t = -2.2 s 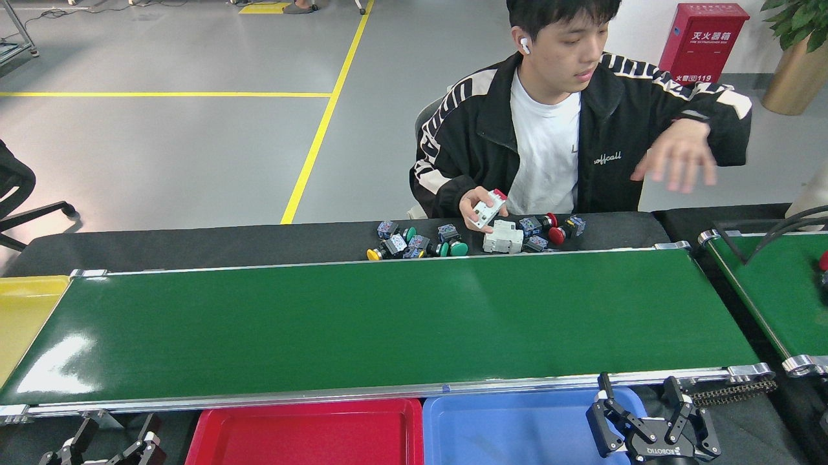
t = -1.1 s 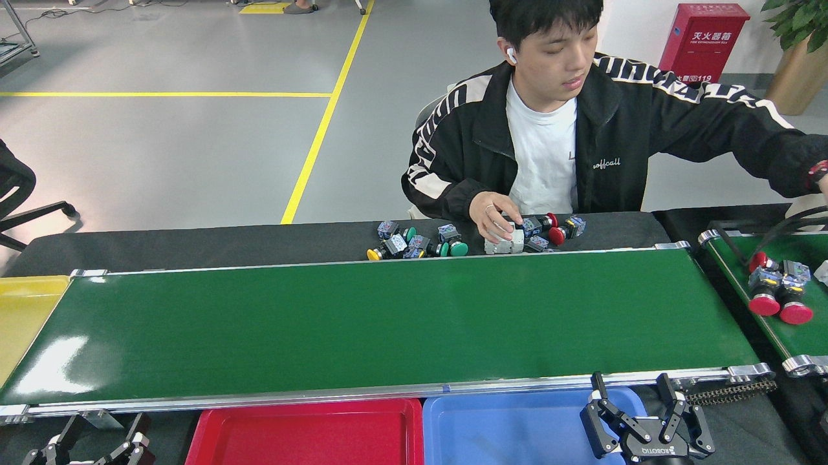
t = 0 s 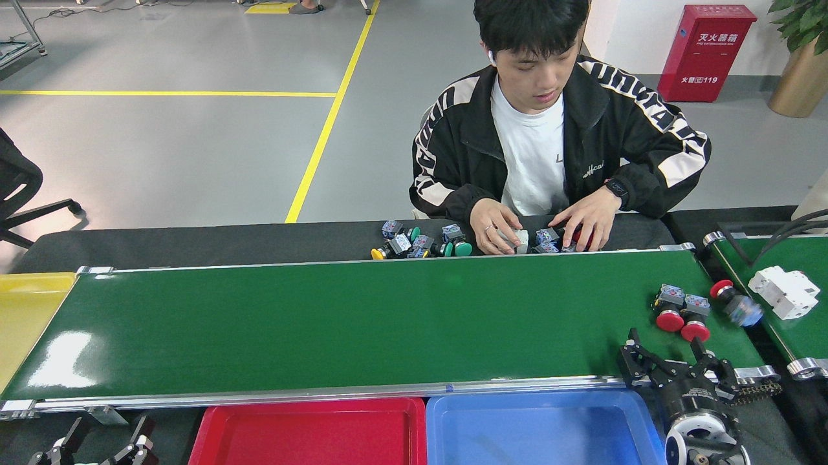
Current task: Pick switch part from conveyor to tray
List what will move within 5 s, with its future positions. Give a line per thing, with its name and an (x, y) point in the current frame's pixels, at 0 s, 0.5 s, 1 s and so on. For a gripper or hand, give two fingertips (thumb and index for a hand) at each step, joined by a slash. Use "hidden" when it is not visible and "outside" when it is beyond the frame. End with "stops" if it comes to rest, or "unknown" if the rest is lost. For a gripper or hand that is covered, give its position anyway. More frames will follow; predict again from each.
red push-button switch: (669, 307) (644, 307) (621, 303) (592, 292) (562, 283) (539, 285) (518, 286) (492, 286) (464, 286) (441, 287) (415, 289)
red push-button switch: (695, 318) (669, 320) (645, 320) (613, 314) (574, 318) (482, 380) (371, 453) (360, 453) stops
red push-button switch: (736, 302) (693, 303) (674, 307) (649, 308) (623, 309) (599, 310) (577, 312) (549, 311) (520, 311) (495, 311) (468, 309)
white circuit breaker: (784, 292) (725, 309) (706, 312) (680, 314) (654, 315) (630, 317) (607, 319) (578, 319) (548, 318) (522, 319) (501, 311)
red push-button switch: (554, 235) (554, 235) (662, 249) (798, 290) (749, 295) (703, 299) (682, 304) (655, 303) (626, 302) (601, 304) (574, 304)
red push-button switch: (576, 236) (576, 236) (680, 246) (819, 283) (794, 290) (759, 282) (724, 302) (703, 322) (670, 322) (645, 324) (616, 325)
green push-button switch: (578, 240) (582, 240) (591, 230) hidden (785, 280) (760, 308) (717, 317) (678, 331) (635, 343) (610, 345) (580, 345)
green push-button switch: (455, 240) (455, 240) (458, 240) (459, 240) (459, 240) (463, 242) (489, 235) (628, 239) (786, 287) (760, 315) (716, 340)
green push-button switch: (433, 247) (433, 247) (437, 246) (439, 245) (439, 245) (441, 246) (471, 237) (627, 238) (803, 278) (780, 288) (725, 297)
green push-button switch: (520, 240) (520, 240) (522, 242) (523, 242) (524, 240) (541, 235) (655, 234) (820, 240) hidden hidden (815, 278)
white circuit breaker: (510, 240) (510, 240) (513, 240) (514, 240) (515, 239) (532, 234) (645, 233) (811, 243) hidden (815, 286) (787, 289)
yellow push-button switch: (392, 247) (392, 247) (396, 247) (397, 247) (397, 247) (399, 247) (401, 247) (399, 247) (395, 247) (397, 247) (447, 234)
green push-button switch: (401, 231) (401, 231) (405, 231) (406, 231) (406, 231) (408, 231) (411, 231) (409, 231) (404, 231) (406, 231) (454, 219)
red push-button switch: (426, 254) (426, 254) (429, 254) (430, 254) (430, 254) (432, 254) (446, 253) (460, 253) (456, 252) (458, 252) (545, 227)
human hand on the left: (521, 226)/(519, 244) (520, 229)/(519, 245) (523, 230)/(522, 247) (524, 230)/(523, 248) (527, 226)/(524, 244) (513, 227)/(503, 243) (506, 232)/(492, 247) (650, 234)/(642, 255) (723, 241)/(713, 264) (470, 186)/(455, 208) (474, 208)/(457, 223)
human hand on the right: (550, 223)/(564, 247) (555, 226)/(558, 247) (661, 245)/(674, 250) (720, 256)/(736, 260) (562, 232)/(577, 242) (542, 235)/(559, 248) (646, 222)/(664, 239) (805, 228)/(820, 239) (751, 218)/(757, 227) (562, 199)/(573, 198) (553, 208)/(562, 218)
robot's left gripper: (88, 424)/(148, 422) (95, 424)/(154, 422) (102, 420)/(160, 419) (103, 420)/(161, 419) (103, 420)/(162, 420) (102, 422)/(161, 421) (159, 405)/(214, 409) (142, 407)/(199, 405) (131, 409)/(190, 406) stops
robot's right gripper: (696, 341)/(637, 334) (694, 334)/(637, 325) (669, 322)/(615, 313) (613, 308)/(600, 306) (587, 294)/(583, 294) (463, 378)/(454, 387) (424, 393)/(384, 431) (604, 326)/(551, 328) (614, 350)/(560, 353) (546, 313)/(505, 316) (507, 313)/(506, 313)

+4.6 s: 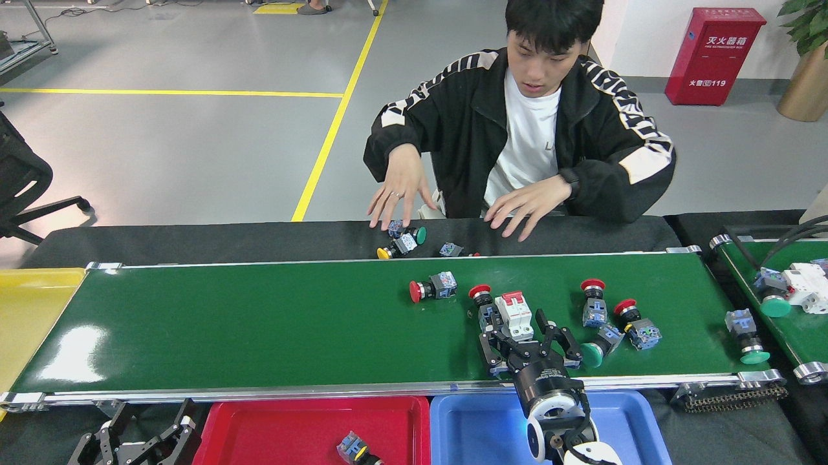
red push-button switch: (433, 288) (409, 289) (374, 291) (329, 295) (303, 299) (296, 300) (278, 299) (252, 335) (263, 450) (287, 464) (285, 464)
red push-button switch: (358, 453) (359, 453) (351, 455) (335, 458) (330, 460) (331, 460) (333, 458) (342, 454) (347, 454) (346, 455) (334, 463)
red push-button switch: (486, 310) (463, 309) (428, 309) (383, 312) (357, 314) (347, 314) (327, 316) (312, 316) (292, 316) (264, 319) (234, 322)
white circuit breaker: (515, 319) (497, 308) (522, 336) (573, 401) (584, 433) (589, 432) (591, 432) (598, 438) (604, 442) stops
red push-button switch: (594, 304) (569, 304) (532, 302) (486, 300) (453, 301) (430, 304) (406, 306) (392, 308) (373, 309) (344, 313) (315, 315)
red push-button switch: (637, 324) (610, 325) (573, 322) (526, 318) (493, 319) (469, 321) (444, 324) (430, 324) (408, 343) (380, 421) (385, 437)
green push-button switch: (600, 345) (574, 345) (536, 343) (489, 342) (455, 343) (429, 345) (404, 348) (386, 351) (363, 354) (333, 358) (302, 361)
green push-button switch: (747, 336) (707, 341) (661, 337) (611, 328) (577, 328) (553, 331) (530, 334) (515, 340) (494, 344) (464, 348) (435, 349)
green push-button switch: (771, 292) (711, 299) (654, 297) (605, 289) (572, 289) (550, 291) (527, 293) (516, 298) (498, 303) (471, 305) (443, 306)
green push-button switch: (825, 269) (812, 280) (775, 279) (707, 282) (656, 300) (633, 303) (611, 306) (600, 316) (583, 322) (555, 324) (525, 324)
white circuit breaker: (809, 287) (780, 289) (728, 286) (662, 279) (625, 279) (602, 282) (579, 285) (569, 292) (552, 296) (524, 298) (496, 299)
yellow push-button switch: (397, 247) (461, 231) (597, 214) (737, 228) (740, 263) (704, 271) (641, 281) (618, 290) (603, 296) (577, 298) (548, 299)
green push-button switch: (406, 231) (468, 215) (605, 201) (727, 216) (708, 251) (690, 261) (653, 263) (645, 274) (632, 279) (607, 282) (580, 282)
red push-button switch: (459, 252) (570, 220) (712, 210) (797, 230) (759, 247) (734, 251) (711, 260) (703, 285) (703, 303) (675, 305) (647, 305)
human hand on the left: (435, 208)/(406, 225) (485, 208)/(472, 222) (616, 195)/(612, 210) (719, 168)/(722, 187) (610, 154)/(617, 174) (482, 168)/(481, 180) (461, 211)/(458, 218) outside outside outside outside
human hand on the right: (486, 218)/(493, 226) (573, 205)/(583, 215) (701, 212)/(717, 213) (768, 201)/(791, 194) (639, 153)/(659, 155) (503, 153)/(513, 156) (522, 203)/(531, 208) (542, 210)/(549, 213) stops
robot's left gripper: (134, 409)/(192, 406) (134, 407)/(192, 405) (221, 354)/(274, 366) (258, 320)/(307, 323) (272, 290)/(320, 294) (279, 296)/(325, 301) (290, 297)/(293, 298) (259, 348)/(263, 350) (239, 431)/outside (167, 437)/(221, 446) (133, 399)/(193, 396)
robot's right gripper: (527, 312)/(508, 313) (508, 305)/(507, 305) (503, 343)/(502, 344) (614, 379)/(580, 408) (593, 337)/(554, 360) (579, 369)/(524, 374) (494, 326)/(444, 341) (434, 333)/(431, 334) (421, 322)/(420, 322) (413, 405)/(378, 457) (473, 325)/(429, 351)

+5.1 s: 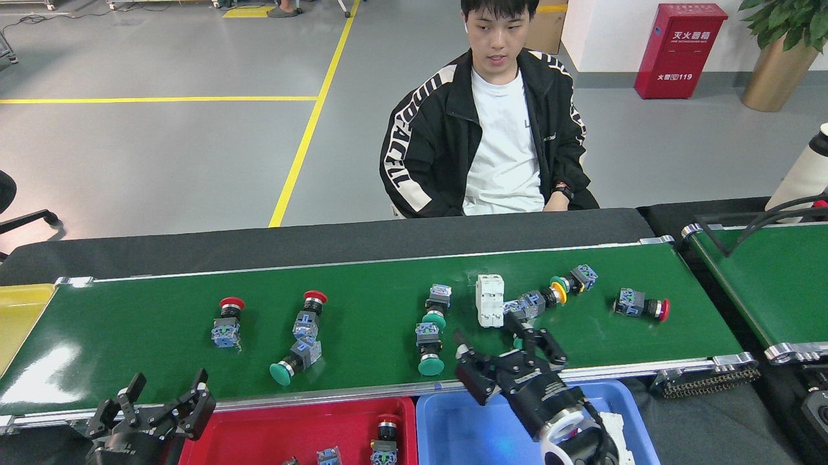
red push-button switch: (228, 323) (186, 332) (184, 331) (189, 362) (272, 434) (311, 463) (315, 464) (306, 464) (304, 464) (310, 464) (316, 464)
red push-button switch: (309, 315) (268, 322) (245, 324) (230, 322) (209, 322) (183, 323) (154, 327) (113, 336) (89, 334) (84, 323) (68, 318)
green push-button switch: (296, 362) (254, 368) (230, 371) (211, 369) (187, 370) (159, 373) (128, 376) (85, 383) (57, 375) (97, 372) (218, 421)
green push-button switch: (430, 349) (389, 351) (364, 354) (345, 355) (322, 357) (294, 359) (264, 362) (224, 369) (192, 373) (172, 370) (150, 367)
green push-button switch: (437, 306) (398, 309) (374, 311) (360, 313) (339, 314) (313, 316) (285, 319) (247, 325) (218, 328) (201, 325) (181, 324)
green push-button switch: (519, 324) (479, 324) (456, 326) (440, 330) (413, 354) (381, 424) (366, 464) (360, 464) (358, 464) (363, 464) (368, 464)
white circuit breaker: (490, 300) (449, 301) (426, 302) (411, 305) (390, 307) (364, 310) (336, 312) (296, 317) (267, 320) (249, 319) (228, 317)
yellow push-button switch: (542, 300) (503, 298) (481, 301) (467, 305) (446, 308) (421, 310) (393, 312) (355, 315) (326, 318) (308, 318) (288, 318)
green push-button switch: (574, 282) (535, 279) (513, 282) (502, 285) (484, 288) (460, 291) (434, 292) (396, 294) (369, 296) (352, 296) (334, 298)
red push-button switch: (642, 305) (601, 300) (579, 303) (567, 309) (548, 312) (524, 315) (496, 317) (458, 318) (430, 319) (411, 325) (386, 353)
human hand on the right: (545, 211)/(554, 214) (527, 207)/(536, 211) (527, 208)/(536, 212) (540, 209)/(549, 213) (548, 211)/(557, 215) (550, 212)/(559, 216) (547, 211)/(556, 215) (535, 209)/(544, 213) (530, 208)/(539, 212) (539, 210)/(548, 214) (548, 212)/(557, 216)
robot's left gripper: (142, 382)/(200, 379) (171, 341)/(221, 338) (191, 329)/(193, 329) (201, 364)/(204, 365) (270, 445)/outside (175, 420)/(225, 439) (69, 434)/(132, 426) (39, 385)/(101, 373) (71, 367)/(76, 367) (101, 358)/(104, 358) (261, 436)/(264, 439)
robot's right gripper: (498, 319)/(450, 338) (575, 363)/(522, 372) (485, 315)/(435, 328) (436, 336)/(434, 337) (430, 322)/(429, 322) (408, 424)/outside (450, 334)/(404, 366) (575, 352)/(523, 362) (518, 299)/(469, 314) (418, 316)/(396, 326) (407, 319)/(403, 321)

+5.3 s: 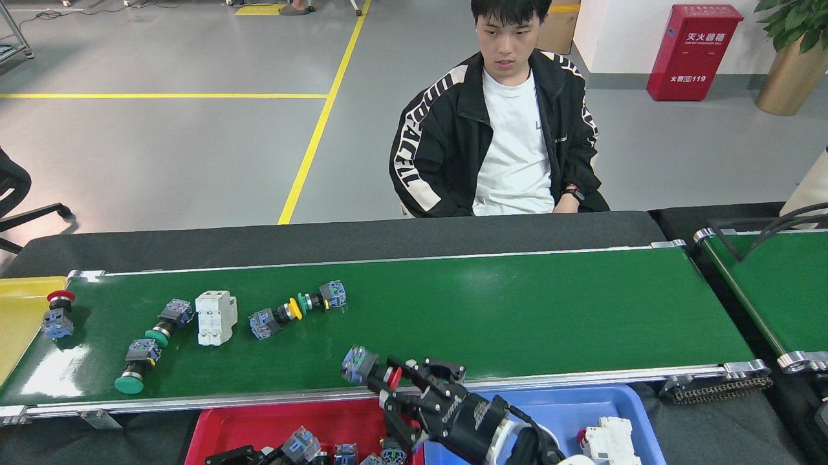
red push-button switch: (345, 464) (344, 464) (341, 464) stops
red push-button switch: (58, 315) (24, 323) (0, 331) hidden hidden hidden hidden hidden hidden hidden hidden
green push-button switch: (137, 366) (111, 367) (80, 370) (39, 378) (6, 385) (0, 385) hidden hidden hidden hidden hidden
green push-button switch: (169, 323) (145, 324) (115, 327) (76, 334) (37, 342) (13, 344) hidden hidden hidden hidden hidden
white circuit breaker: (216, 316) (189, 318) (160, 320) (123, 326) (101, 329) (156, 359) (325, 430) hidden hidden hidden hidden
yellow push-button switch: (276, 318) (250, 319) (221, 321) (185, 328) (160, 336) (175, 348) (176, 362) (145, 366) (115, 369) (92, 370) (62, 372)
green push-button switch: (322, 298) (298, 299) (271, 302) (236, 307) (200, 312) (174, 315) (150, 316) (122, 320) (93, 323) (72, 323) (45, 325)
red push-button switch: (371, 369) (358, 428) (360, 434) (354, 436) stops
human hand on the right: (554, 213)/(563, 217) (554, 213)/(563, 217) (552, 213)/(561, 217) (544, 211)/(553, 215) stops
robot's left gripper: (279, 443)/outside (174, 416)/(224, 439) (105, 394)/(164, 392) (95, 341)/(151, 333) (108, 329)/(111, 329) (145, 358)/(148, 358) (334, 429)/(337, 432) outside (414, 425)/outside (100, 422)/(159, 429) (51, 456)/(117, 444)
robot's right gripper: (386, 362)/(382, 366) (404, 388)/(374, 438) (527, 294)/(479, 305) (660, 362)/(603, 359) (660, 375)/(601, 375) (659, 376)/(599, 376) stops

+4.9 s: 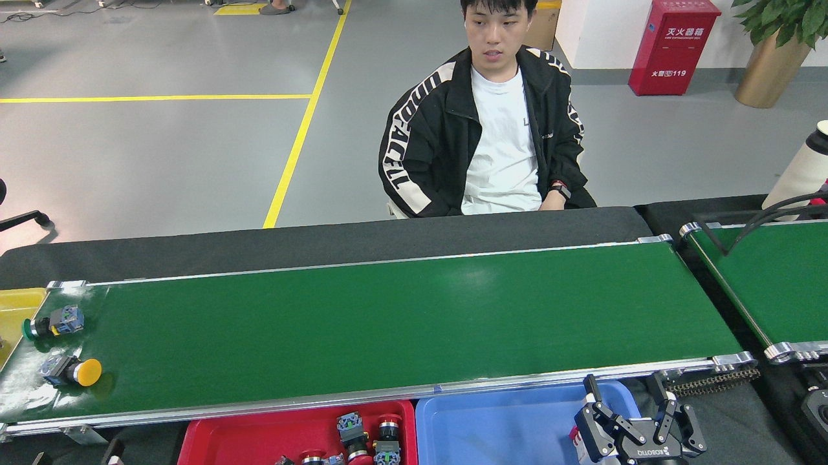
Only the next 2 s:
yellow push-button switch: (71, 371) (39, 374) (11, 377) hidden hidden
green push-button switch: (53, 324) (26, 327) (8, 334) (5, 330) (2, 328)
human hand on the left: outside outside outside (402, 93)/(419, 90) (103, 244)/(93, 244)

